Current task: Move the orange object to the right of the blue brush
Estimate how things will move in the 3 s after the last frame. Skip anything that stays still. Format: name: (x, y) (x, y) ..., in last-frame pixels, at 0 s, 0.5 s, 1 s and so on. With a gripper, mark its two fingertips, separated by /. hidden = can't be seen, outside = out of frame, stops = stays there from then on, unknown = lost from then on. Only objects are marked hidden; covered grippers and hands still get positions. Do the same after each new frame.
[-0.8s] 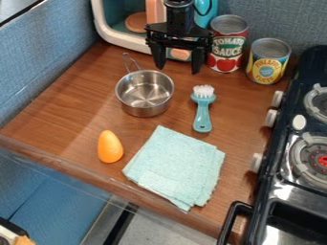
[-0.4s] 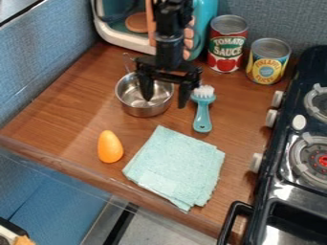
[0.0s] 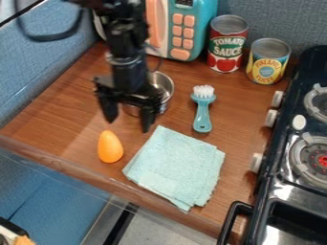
orange plastic egg: (110, 147) (107, 147) (105, 146) (103, 145) (138, 138) (183, 129) (228, 120)
black robot gripper: (111, 122)/(146, 132) (103, 130)/(134, 140) (95, 138)/(122, 148) (86, 146)/(111, 156) (121, 140)/(145, 151) (167, 131)/(191, 142) (213, 122)/(238, 133)

